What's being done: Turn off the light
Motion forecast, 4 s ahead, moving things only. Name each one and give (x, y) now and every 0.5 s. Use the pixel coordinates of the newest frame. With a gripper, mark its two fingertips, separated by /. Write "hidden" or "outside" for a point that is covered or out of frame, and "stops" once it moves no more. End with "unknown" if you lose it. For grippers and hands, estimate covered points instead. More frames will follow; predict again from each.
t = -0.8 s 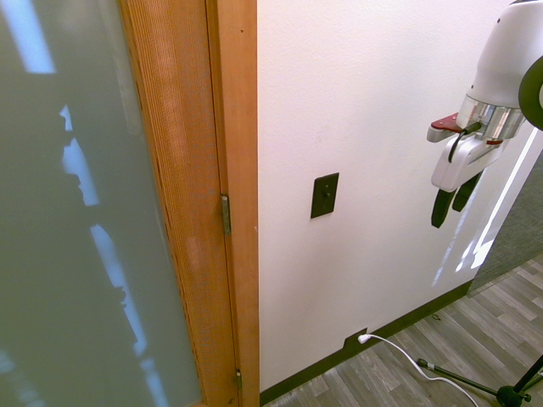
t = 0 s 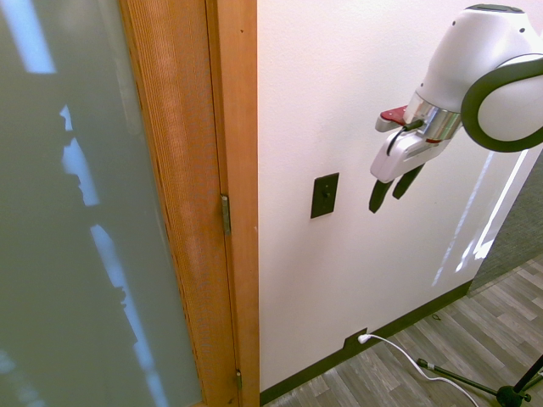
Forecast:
robot gripper: (373, 212)/(396, 198) (339, 208)/(368, 199) (330, 198)/(358, 191) (328, 187)/(352, 181) (329, 183)/(337, 181) (328, 191)/(331, 190) (338, 201)/(341, 199) (350, 210)/(354, 208) (363, 219)/(367, 218)

